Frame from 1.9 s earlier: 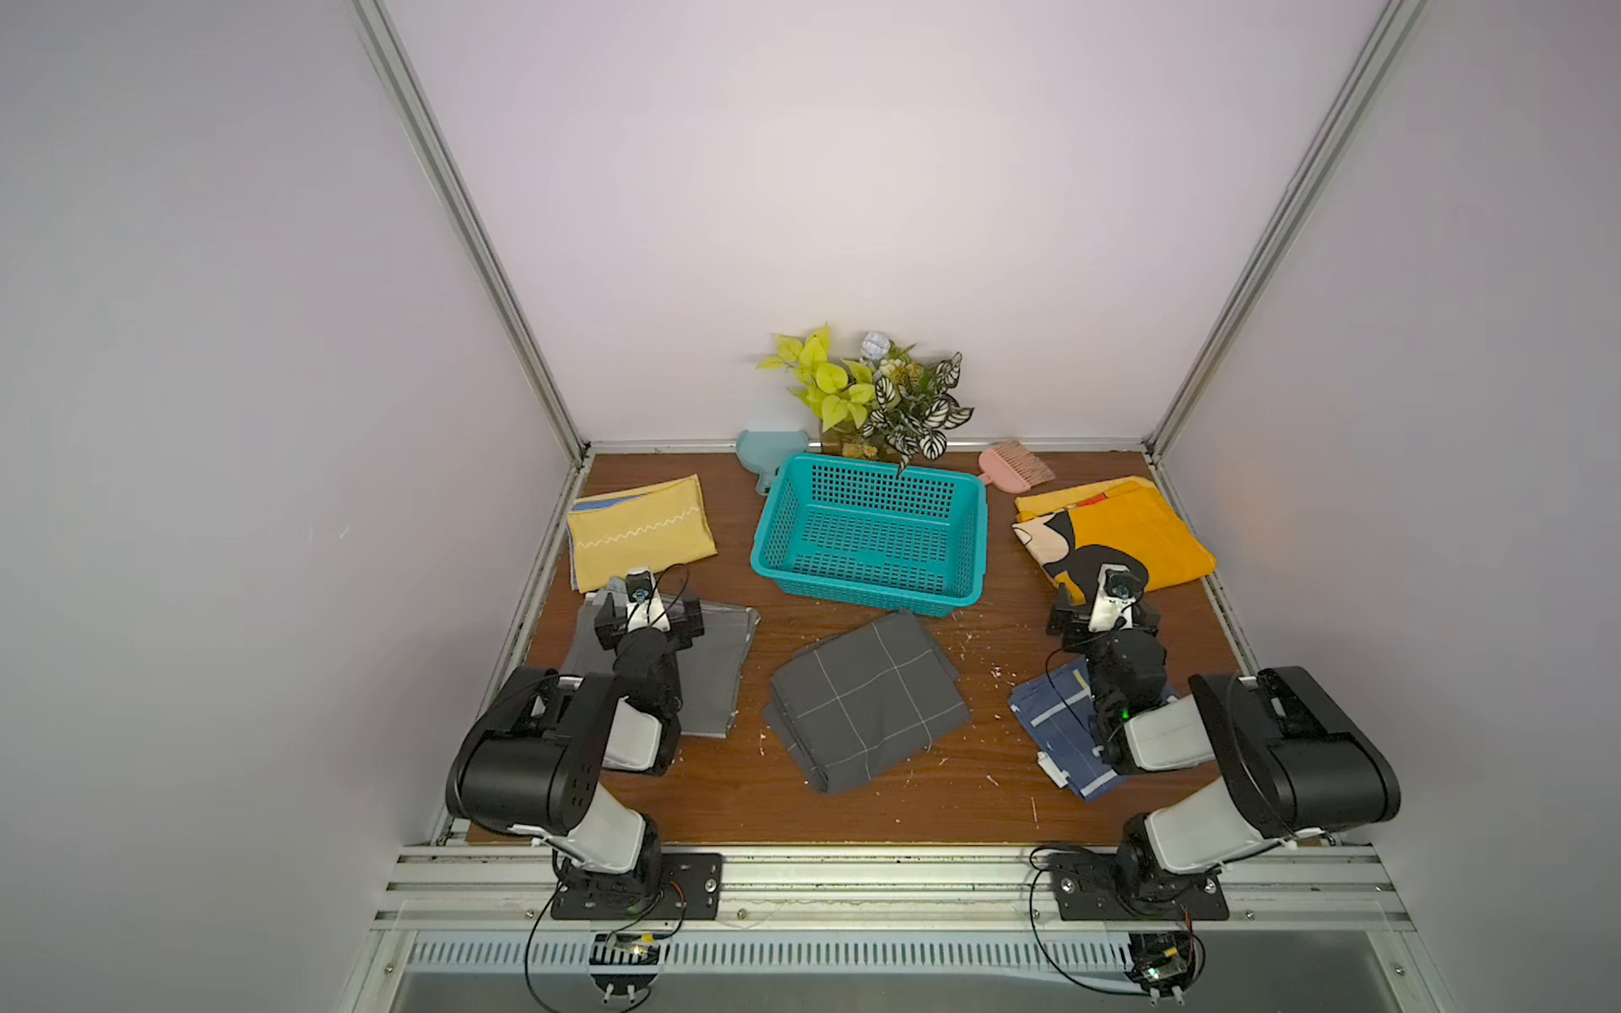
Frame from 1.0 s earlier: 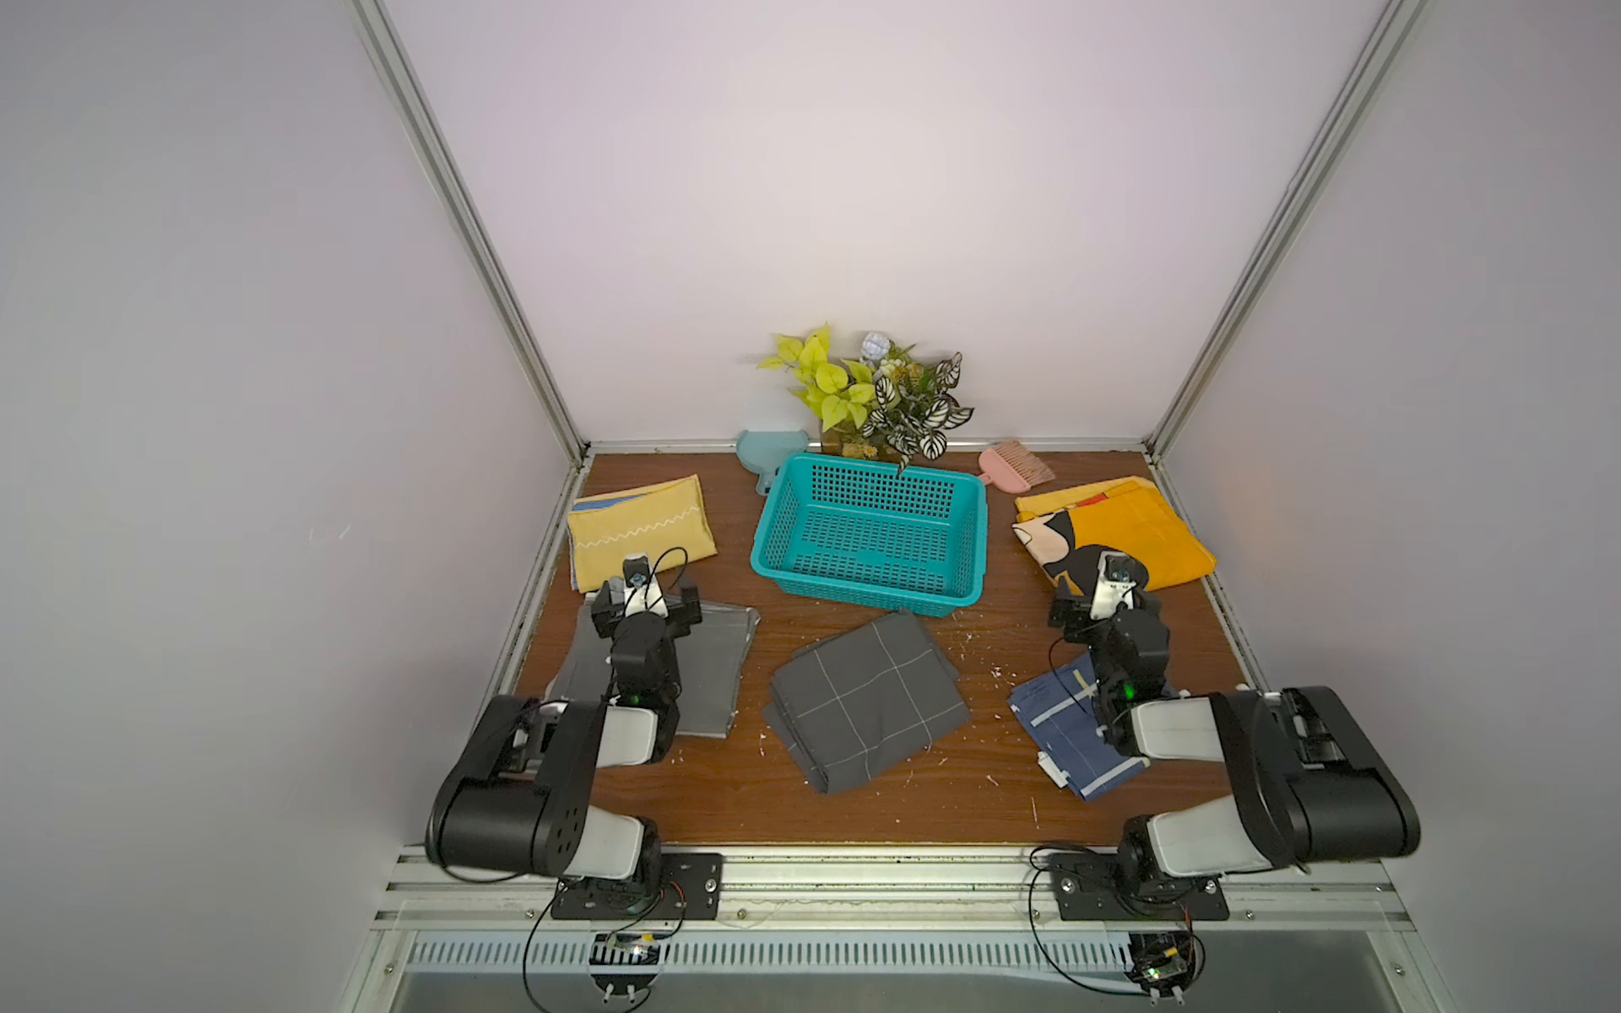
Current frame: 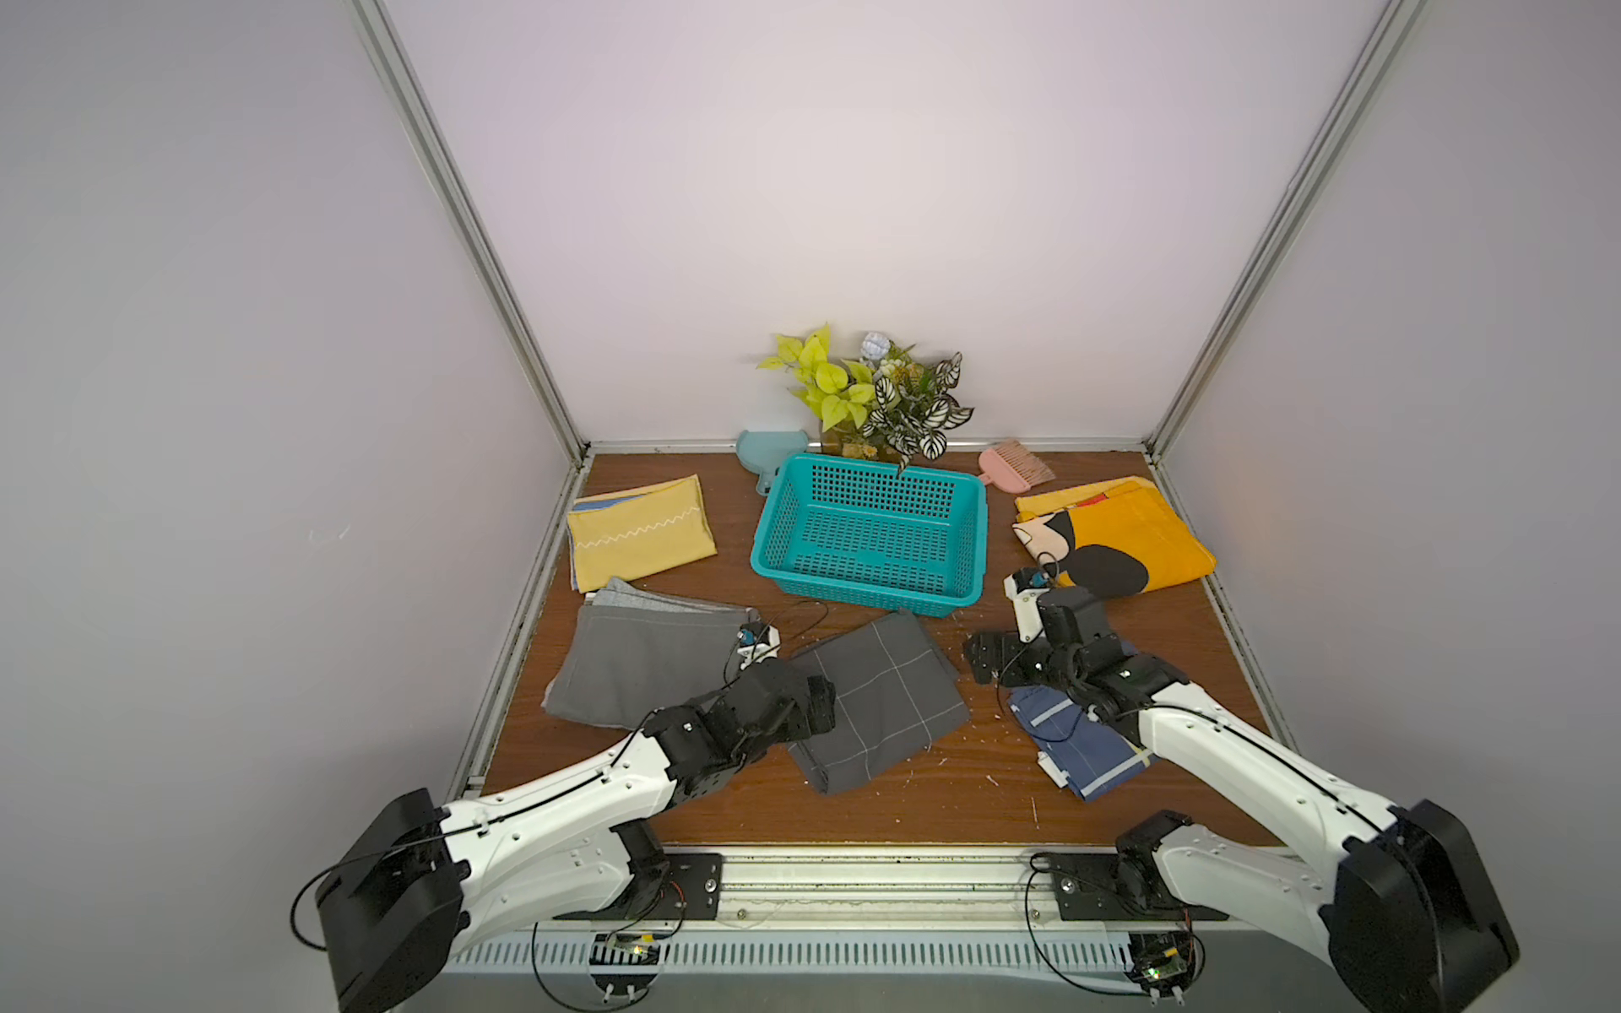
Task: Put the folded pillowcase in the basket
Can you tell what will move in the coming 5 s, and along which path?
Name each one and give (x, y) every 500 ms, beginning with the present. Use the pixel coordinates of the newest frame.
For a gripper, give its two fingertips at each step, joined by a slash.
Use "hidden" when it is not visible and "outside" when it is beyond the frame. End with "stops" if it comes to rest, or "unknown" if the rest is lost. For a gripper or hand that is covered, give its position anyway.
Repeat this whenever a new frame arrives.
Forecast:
dark gray checked pillowcase: (866, 699) (866, 699) (871, 704) (870, 710) (859, 714) (859, 714) (879, 696) (909, 603) (881, 501) (881, 517) (876, 540)
robot's left gripper: (774, 701)/(833, 690) (784, 733)/(839, 718) (812, 727)/(851, 716) (820, 735)/(821, 735) (807, 733)/(808, 733) (806, 732)/(808, 731) (840, 697)/(841, 697) (884, 614)/(886, 614) (826, 491)/(827, 491) (830, 510)/(831, 510) (823, 538)/(824, 538)
robot's right gripper: (962, 648)/(1016, 643) (932, 704)/(980, 695) (921, 723)/(953, 714) (939, 733)/(939, 733) (930, 721)/(979, 709) (910, 707)/(942, 696) (935, 698)/(935, 698) (927, 589)/(927, 588) (929, 513)/(930, 513) (928, 528)/(928, 528) (930, 556)/(936, 555)

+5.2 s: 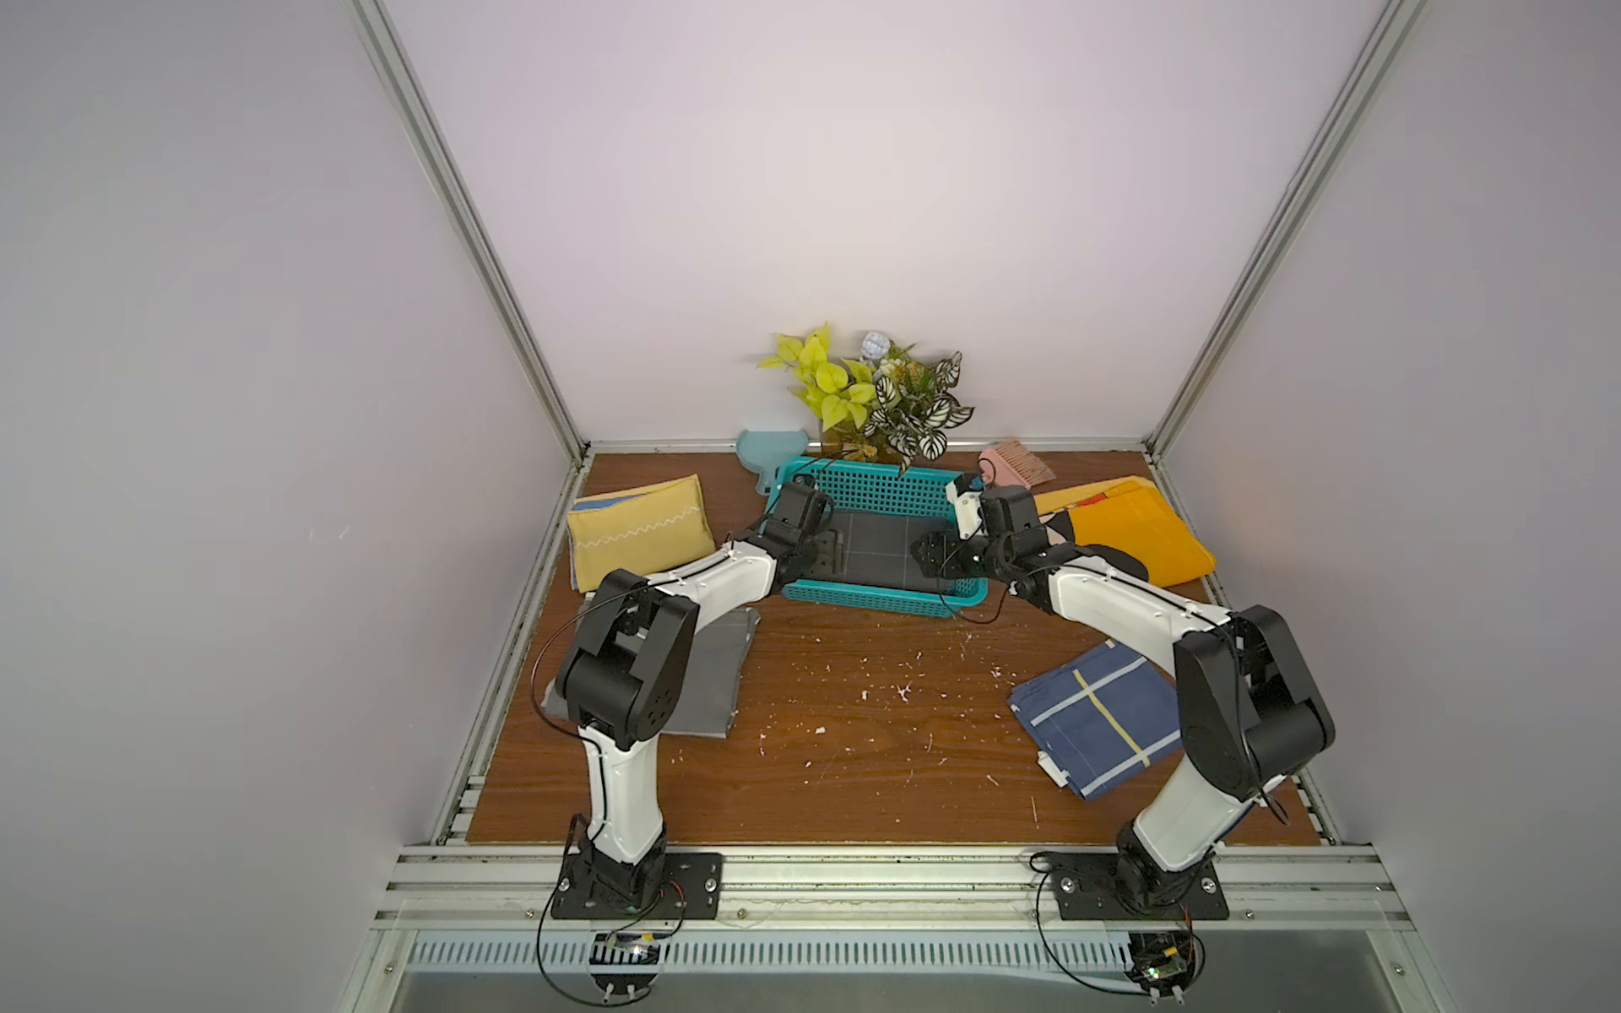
navy striped pillowcase: (1104, 717) (1104, 717) (1098, 717) (1050, 717) (1021, 717) (1006, 716) (964, 714) (963, 714) (962, 715) (961, 715) (968, 691)
robot's left gripper: (795, 544)/(838, 547) (786, 493)/(846, 492) (874, 602)/(937, 610) (861, 648)/(925, 651) (857, 658)/(921, 658) (845, 666)/(909, 665) (823, 700)/(886, 696) (870, 716)/(930, 716) (897, 711)/(948, 711) (909, 719)/(910, 719) (940, 694)/(942, 694)
robot's right gripper: (915, 548)/(954, 546) (972, 534)/(1029, 533) (1004, 699)/(1062, 713) (934, 693)/(979, 710) (996, 680)/(1007, 682) (997, 726)/(997, 726) (917, 716)/(936, 718) (997, 653)/(1052, 666) (980, 684)/(1022, 695) (990, 705)/(990, 705) (982, 669)/(982, 669)

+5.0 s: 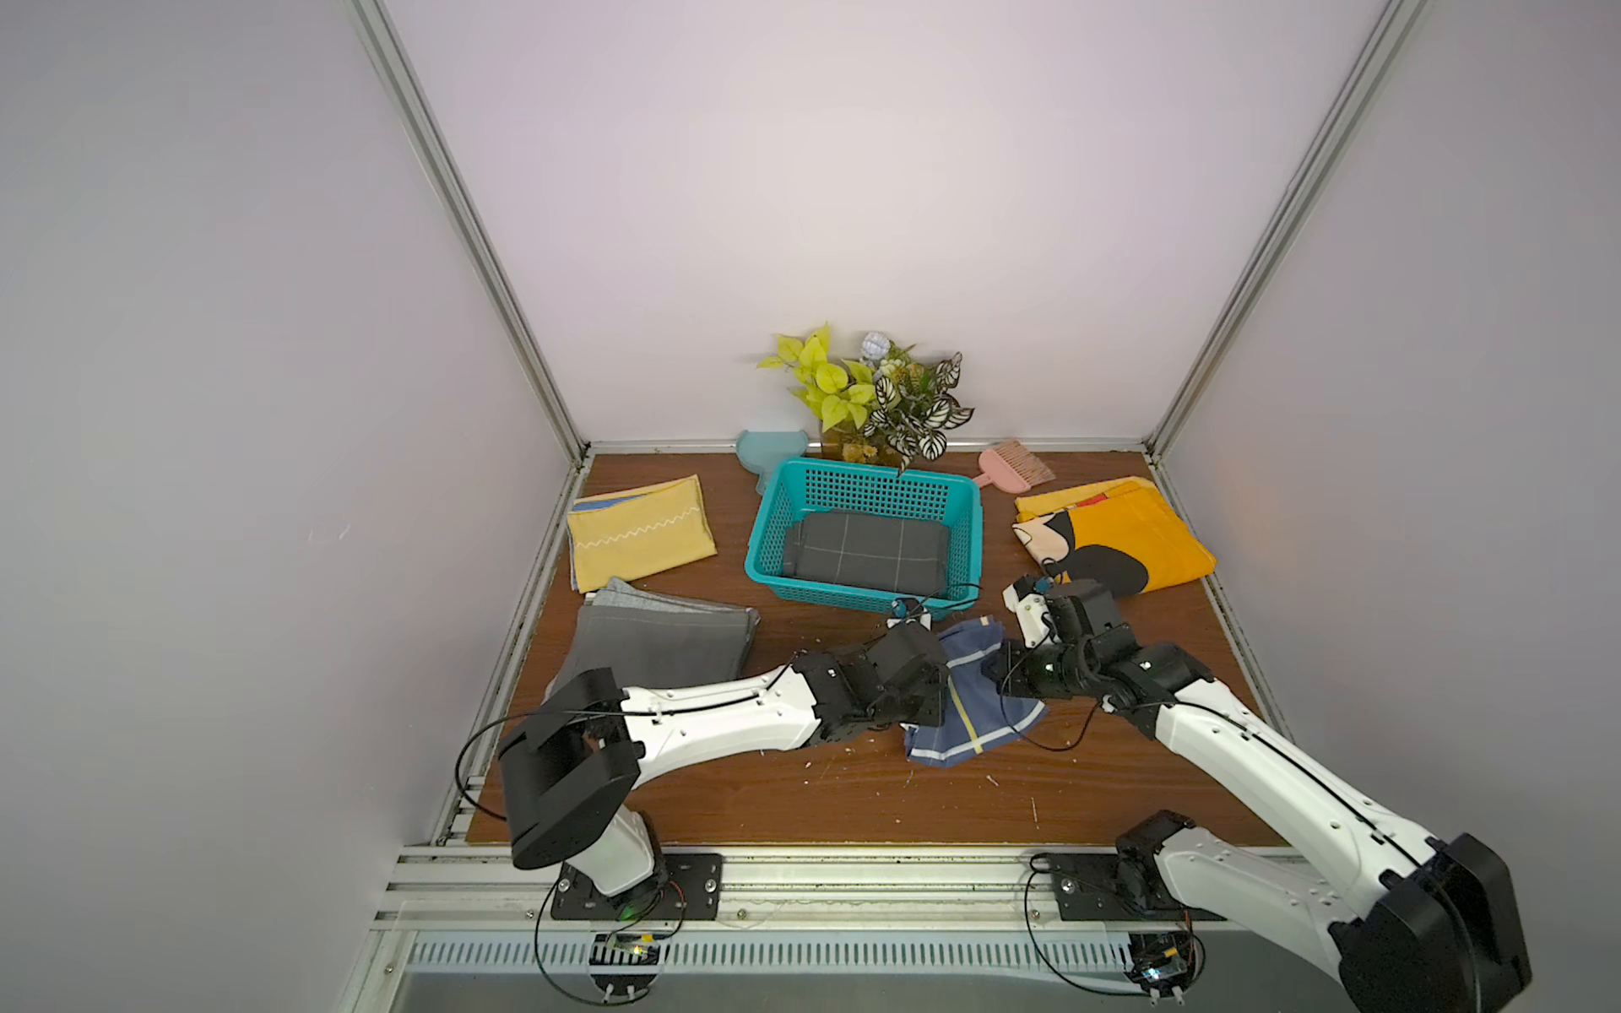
navy striped pillowcase: (968, 691) (970, 623) (884, 534) (884, 539) (869, 550) stops
orange cartoon pillowcase: (1112, 537) (1112, 537) (1112, 537) (1112, 537) (1112, 537) (1112, 537) (1108, 543) (1099, 557) (1061, 616) (1025, 687) (956, 710)
robot's left gripper: (940, 694)/(942, 695) (955, 633)/(956, 633) (836, 522)/(838, 522) (836, 535)/(837, 535) (804, 524)/(836, 524) (776, 498)/(835, 495) (788, 580)/(846, 576) (780, 574)/(837, 566) (781, 571)/(838, 561) (779, 571)/(837, 558) (760, 576)/(818, 560)
robot's right gripper: (982, 669)/(982, 669) (973, 597)/(973, 597) (921, 527)/(921, 527) (920, 529)/(921, 529) (912, 521)/(939, 525) (1019, 497)/(1073, 515) (1042, 589)/(1088, 605) (1069, 622)/(1069, 622) (1015, 704)/(1016, 704) (995, 796)/(995, 796) (871, 758)/(879, 756)

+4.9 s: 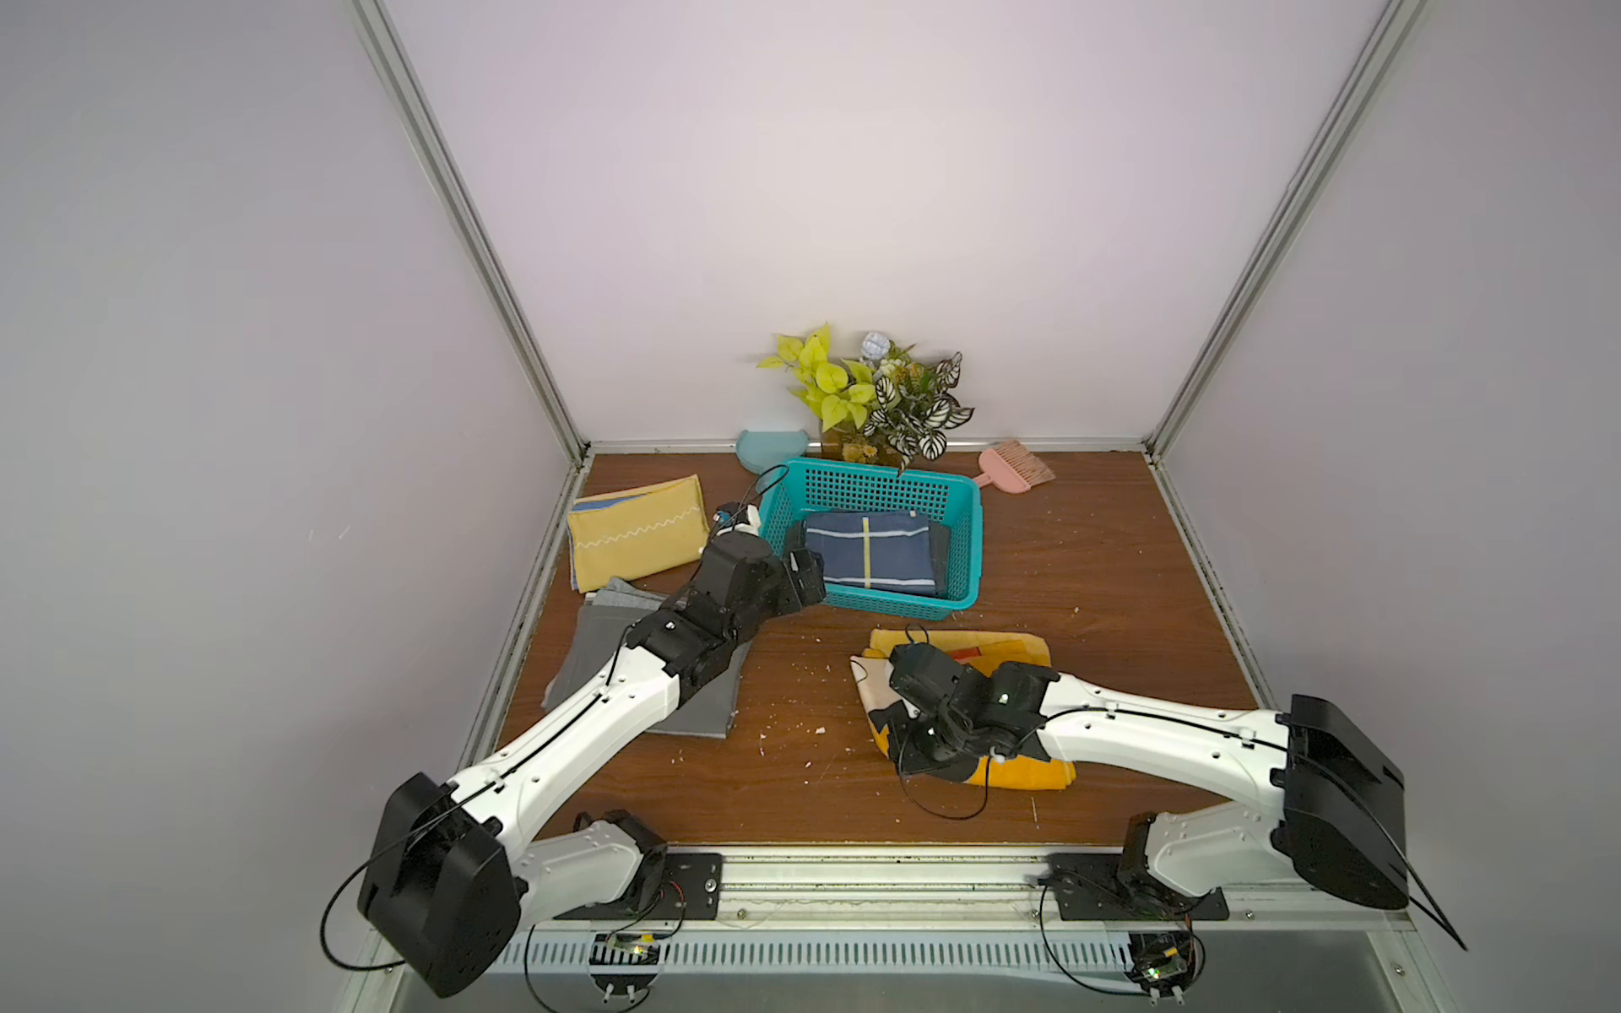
orange cartoon pillowcase: (960, 709) (941, 715) (937, 717) (937, 717) (927, 724) (932, 719) (909, 633) (878, 547) (878, 525) (873, 528) (863, 540)
robot's left gripper: (763, 575)/(821, 560) (772, 626)/(831, 614) (821, 702)/(880, 699) (848, 696)/(902, 691) (866, 706)/(868, 706) (893, 696)/(894, 696) (877, 624)/(879, 624) (808, 518)/(810, 517) (823, 506)/(824, 505) (813, 505)/(815, 505) (788, 506)/(829, 500)
robot's right gripper: (892, 757)/(893, 757) (908, 692)/(953, 686) (1011, 685)/(1064, 699) (991, 691)/(1033, 703) (980, 720)/(981, 720) (965, 701)/(966, 701) (937, 612)/(939, 612) (916, 529)/(917, 529) (925, 512)/(926, 512) (923, 524)/(924, 524) (915, 526)/(939, 529)

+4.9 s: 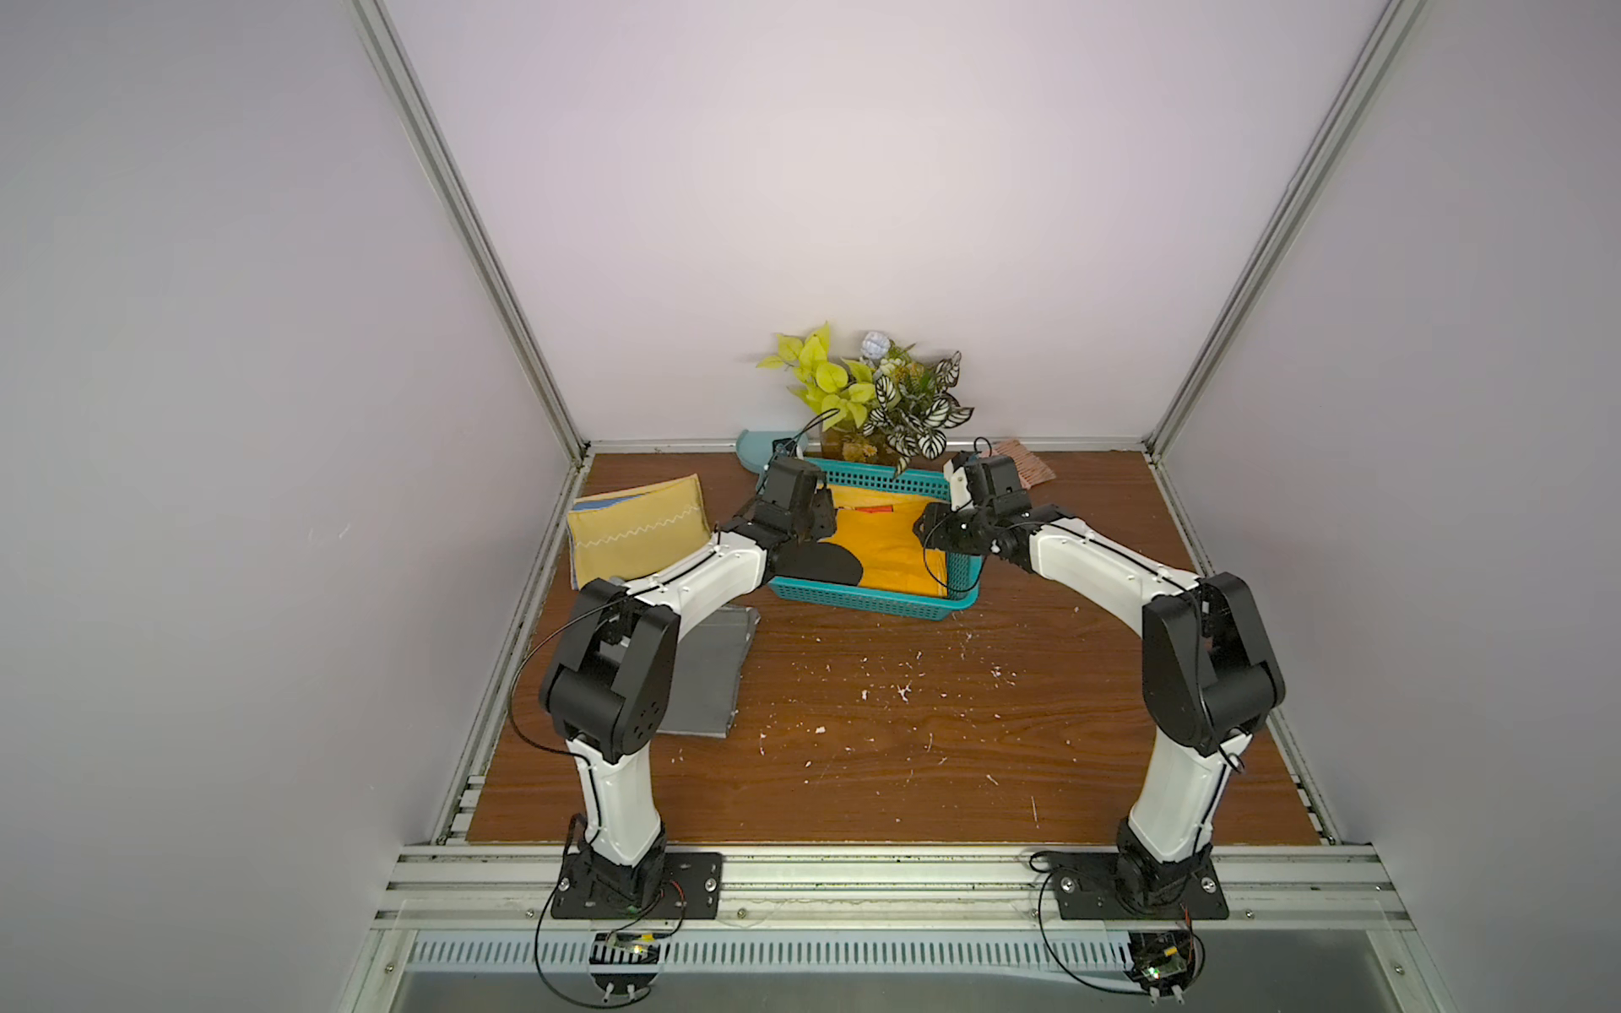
plain gray pillowcase: (651, 661) (651, 661) (651, 661) (651, 661) (676, 664) (784, 675) (884, 684) (884, 686) (884, 686) (885, 687) (896, 695)
robot's left gripper: (792, 505)/(828, 501) (740, 490)/(799, 479) (701, 661)/(757, 644) (705, 710)/(763, 694) (738, 704)/(740, 703) (870, 721)/(872, 721) (944, 727)/(991, 733) (892, 698)/(950, 704) (800, 700)/(858, 697) (797, 693)/(850, 687) (828, 700)/(830, 700)
robot's right gripper: (914, 526)/(938, 530) (924, 507)/(959, 508) (917, 610)/(957, 602) (920, 629)/(960, 621) (923, 635)/(966, 627) (952, 618)/(997, 614) (990, 613)/(1035, 616) (981, 658)/(1021, 663) (957, 689)/(995, 692) (943, 699)/(974, 700) (955, 712)/(955, 712)

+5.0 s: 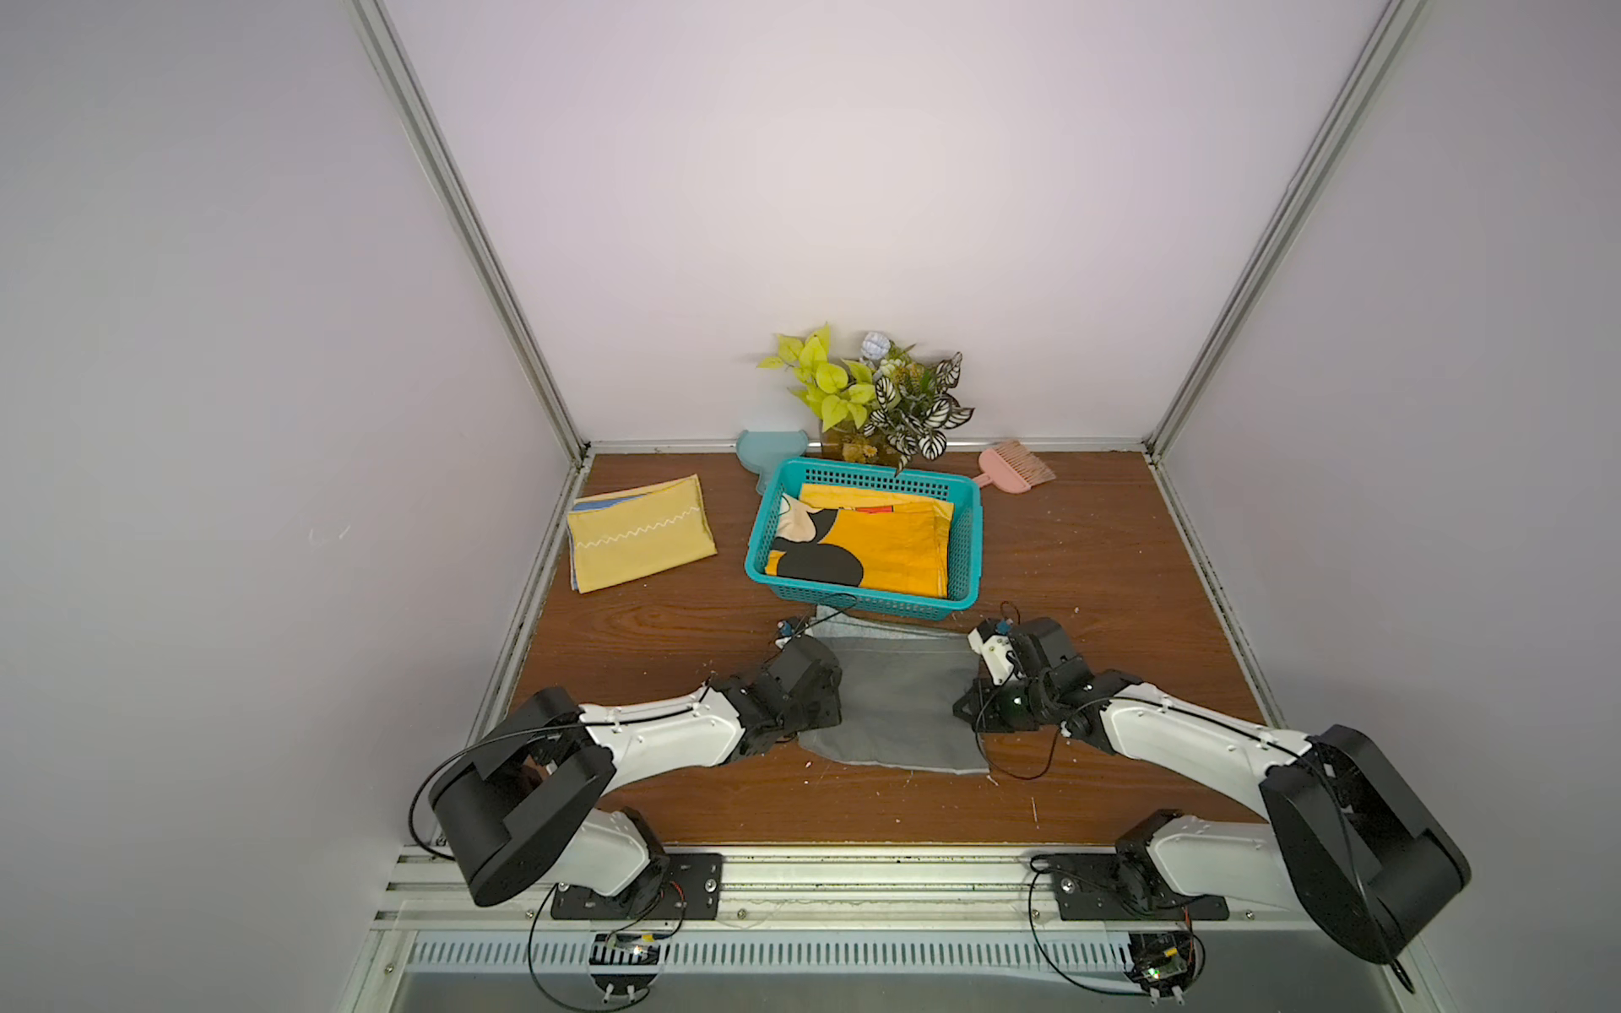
plain gray pillowcase: (894, 694) (903, 682) (882, 591) (871, 534) stops
pale yellow pillowcase: (638, 532) (638, 532) (638, 532) (638, 532) (638, 532) (638, 532) (638, 532) (638, 532) (638, 532) (648, 559) (685, 616)
robot's left gripper: (828, 699)/(829, 698) (873, 688)/(875, 688) (831, 576)/(833, 576) (803, 531)/(805, 531) (811, 521)/(818, 520) (724, 510)/(782, 499) (625, 579)/(676, 553) (628, 591)/(671, 564) (642, 576)/(666, 552) (650, 583)/(652, 583) (697, 668)/(699, 668)
robot's right gripper: (955, 711)/(955, 711) (956, 672)/(956, 672) (942, 570)/(942, 570) (935, 540)/(935, 540) (931, 530)/(941, 531) (944, 519)/(972, 520) (962, 579)/(993, 576) (963, 618)/(994, 615) (961, 621)/(993, 618) (962, 624)/(994, 620) (963, 604)/(996, 598)

